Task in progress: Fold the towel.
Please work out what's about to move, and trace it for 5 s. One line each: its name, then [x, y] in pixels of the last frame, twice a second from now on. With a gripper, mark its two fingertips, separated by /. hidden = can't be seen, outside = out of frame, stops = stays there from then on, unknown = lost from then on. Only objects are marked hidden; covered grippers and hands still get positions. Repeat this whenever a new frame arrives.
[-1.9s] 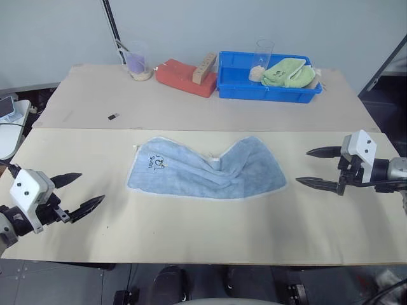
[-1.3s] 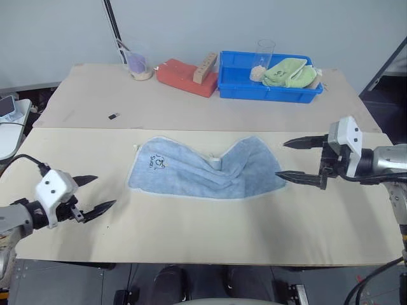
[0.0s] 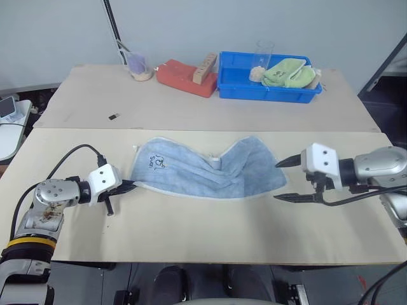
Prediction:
light blue towel: [209, 172] [207, 172] [206, 167] [206, 157] [216, 100] [207, 181] [208, 175] [208, 172] stops
left gripper: [135, 182]/[137, 186] [133, 185]/[135, 188] [130, 176]/[131, 179] [121, 151]/[122, 154] [114, 78]/[115, 81] [118, 207]/[120, 211] [124, 173]/[125, 175] [130, 153]/[134, 157] [120, 135]/[134, 156] [182, 170]/[184, 207] [188, 173]/[189, 210]
right gripper: [275, 166]/[273, 196] [281, 173]/[280, 193] [284, 166]/[283, 173] [300, 139]/[299, 142] [323, 85]/[322, 88] [301, 206]/[300, 209] [297, 173]/[295, 175] [292, 158]/[291, 160] [315, 137]/[296, 151] [305, 167]/[284, 176] [294, 175]/[276, 179]

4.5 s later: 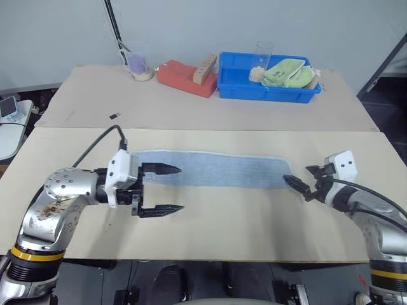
light blue towel: [209, 171] [209, 171] [209, 171] [235, 171] [221, 172] [218, 172] [218, 172] [218, 172] [221, 172] [245, 173] [244, 173]
left gripper: [182, 170]/[184, 207] [188, 173]/[189, 210] [189, 171]/[190, 208] [188, 170]/[189, 207] [184, 168]/[188, 205] [167, 163]/[182, 188] [153, 174]/[171, 178] [178, 179]/[182, 177] [179, 167]/[182, 167] [261, 173]/[263, 175] [245, 154]/[255, 177]
right gripper: [305, 167]/[284, 176] [294, 175]/[276, 179] [290, 177]/[287, 178] [309, 161]/[307, 162] [241, 166]/[238, 168] [241, 158]/[225, 176] [235, 155]/[226, 181] [235, 147]/[230, 176] [254, 152]/[249, 180] [300, 165]/[287, 193] [294, 150]/[278, 177]

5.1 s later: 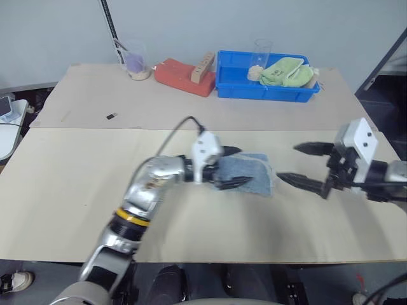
left gripper: [242, 150]/[253, 178] [179, 159]/[187, 190] [182, 161]/[191, 193] [185, 162]/[195, 193] [193, 162]/[202, 187] [217, 171]/[219, 174] [225, 168]/[226, 170] [221, 167]/[222, 169] [222, 165]/[223, 167] [209, 160]/[212, 169] [186, 153]/[191, 187]
right gripper: [293, 147]/[276, 174] [256, 139]/[240, 159] [251, 147]/[235, 165] [247, 151]/[232, 168] [252, 144]/[238, 158] [247, 158]/[244, 161] [257, 161]/[255, 163] [270, 161]/[268, 162] [258, 163]/[256, 165] [276, 156]/[271, 160] [283, 151]/[264, 164]

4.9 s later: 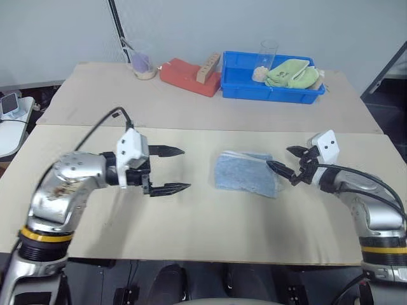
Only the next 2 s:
light blue towel: [245, 173] [246, 173] [257, 164] [289, 148] [287, 149]
left gripper: [185, 152]/[191, 185] [189, 158]/[193, 195] [190, 159]/[194, 198] [182, 153]/[190, 188] [171, 149]/[182, 180]
right gripper: [286, 149]/[266, 162] [272, 160]/[258, 167] [275, 157]/[272, 159] [319, 142]/[307, 142] [334, 140]/[308, 139]

